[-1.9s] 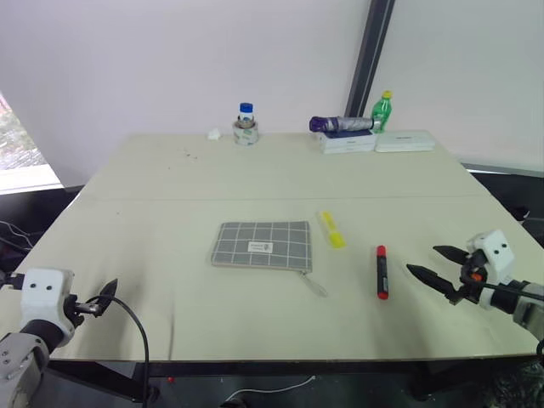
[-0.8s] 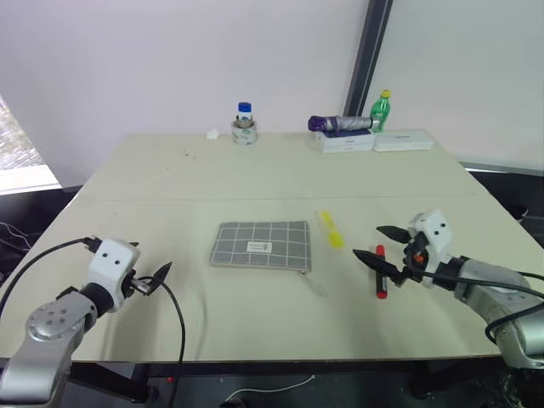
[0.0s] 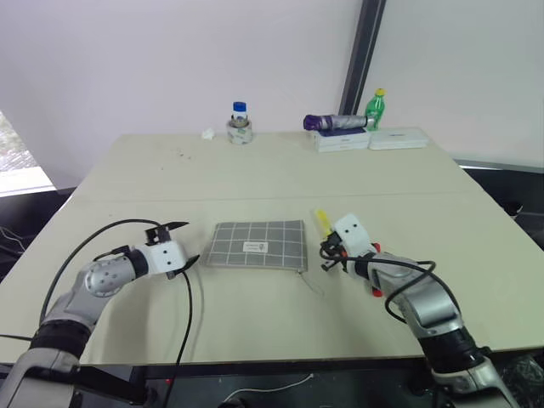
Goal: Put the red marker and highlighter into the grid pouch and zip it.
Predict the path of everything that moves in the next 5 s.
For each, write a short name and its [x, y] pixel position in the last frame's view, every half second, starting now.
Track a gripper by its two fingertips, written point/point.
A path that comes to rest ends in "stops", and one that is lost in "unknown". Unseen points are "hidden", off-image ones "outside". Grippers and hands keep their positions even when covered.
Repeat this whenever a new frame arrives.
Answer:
gray grid pouch: [257, 244] [255, 243] [253, 245] [249, 240] [244, 235] [247, 225] [254, 220] [254, 223] [250, 233] [256, 211] [248, 200]
left gripper: [201, 254]/[190, 223] [207, 263]/[207, 225] [215, 271]/[214, 232] [213, 261]/[213, 236] [210, 250]/[211, 241] [214, 241]/[211, 237] [225, 237]/[219, 233] [231, 234]/[226, 231] [238, 229]/[233, 226] [239, 226]/[234, 224] [224, 220]/[220, 218]
right gripper: [320, 244]/[331, 229] [305, 244]/[317, 229] [300, 247]/[309, 231] [300, 241]/[309, 228] [299, 236]/[309, 225] [302, 222]/[317, 211] [293, 221]/[312, 208] [282, 224]/[288, 219] [243, 240]/[248, 236] [242, 243]/[257, 225] [286, 234]/[303, 215]

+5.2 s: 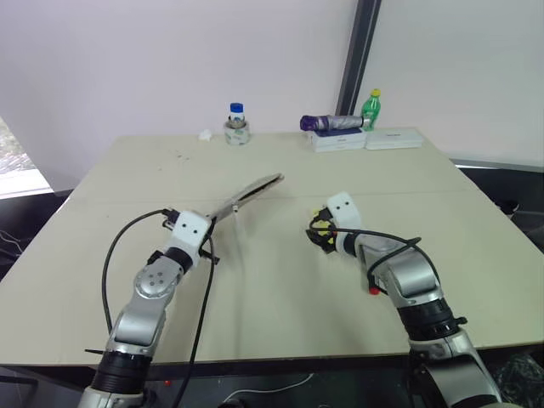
gray grid pouch: [242, 199] [244, 203] [255, 209] [263, 213] [266, 216] stops
yellow highlighter: [324, 227] [324, 227] [325, 224] [311, 223] [308, 228] [310, 229] [315, 229] [316, 227] [315, 228] stops
left gripper: [217, 217]/[212, 215] [220, 222]/[215, 219] [229, 228]/[224, 225] [235, 232]/[230, 229] [238, 236]/[233, 232] [239, 237]/[234, 233] [240, 237]/[235, 234] [240, 236]/[235, 233] [243, 236]/[238, 233] [250, 246]/[245, 241] [246, 243]/[241, 239]
right gripper: [306, 230]/[321, 213] [324, 236]/[334, 224] [329, 238]/[338, 226] [318, 237]/[327, 227] [314, 241]/[323, 230] [317, 242]/[326, 231] [321, 241]/[330, 232] [322, 239]/[331, 230] [321, 241]/[329, 230] [319, 248]/[327, 236] [320, 244]/[329, 232]

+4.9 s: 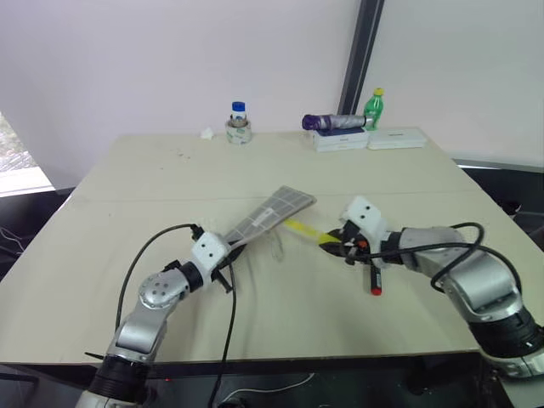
gray grid pouch: [269, 216] [268, 216] [268, 218] [275, 227] [281, 235] [283, 228] [285, 220] [288, 217] [291, 220] [294, 222] [298, 226]
yellow highlighter: [311, 233] [323, 226] [327, 224] [316, 236] [304, 247] [297, 236] [293, 221] [295, 217] [297, 221] [300, 224] [304, 228]
red and black marker: [375, 269] [375, 269] [375, 269] [375, 269] [375, 269] [375, 269] [375, 269] [365, 262] [349, 250] [333, 240] [330, 241]
left gripper: [246, 244]/[241, 240] [244, 240]/[238, 237] [244, 241]/[238, 238] [250, 251]/[245, 247] [257, 261]/[252, 255] [256, 253]/[251, 248] [256, 240]/[250, 236] [260, 236]/[254, 233] [262, 237]/[257, 234] [264, 239]/[259, 235] [268, 240]/[263, 236]
right gripper: [318, 245]/[326, 233] [330, 239]/[339, 228] [334, 238]/[342, 226] [322, 248]/[329, 235] [310, 258]/[316, 244] [330, 263]/[344, 249] [358, 268]/[383, 253] [358, 269]/[379, 255] [352, 260]/[365, 248] [346, 252]/[352, 242] [342, 251]/[348, 241]

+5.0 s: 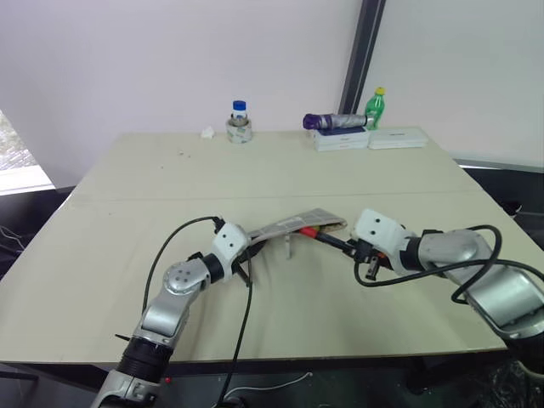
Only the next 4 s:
gray grid pouch: [298, 226] [303, 233] [307, 225] [306, 218] [302, 219] [297, 220] [293, 222] [299, 224] [312, 226]
red and black marker: [330, 241] [318, 241] hidden hidden hidden hidden hidden hidden hidden
left gripper: [268, 240]/[263, 236] [277, 256]/[274, 250] [285, 260]/[282, 254] [284, 235]/[279, 232] [282, 230]/[277, 227] [272, 228]/[267, 225] [263, 226]/[258, 223] [262, 235]/[251, 226] [263, 252]/[243, 230]
right gripper: [342, 251]/[348, 241] [330, 247]/[333, 239] [317, 246]/[321, 235] [317, 246]/[327, 221] [317, 242]/[329, 222] [341, 229]/[349, 217] [364, 216]/[368, 212] [358, 223]/[367, 214] [339, 239]/[361, 220]

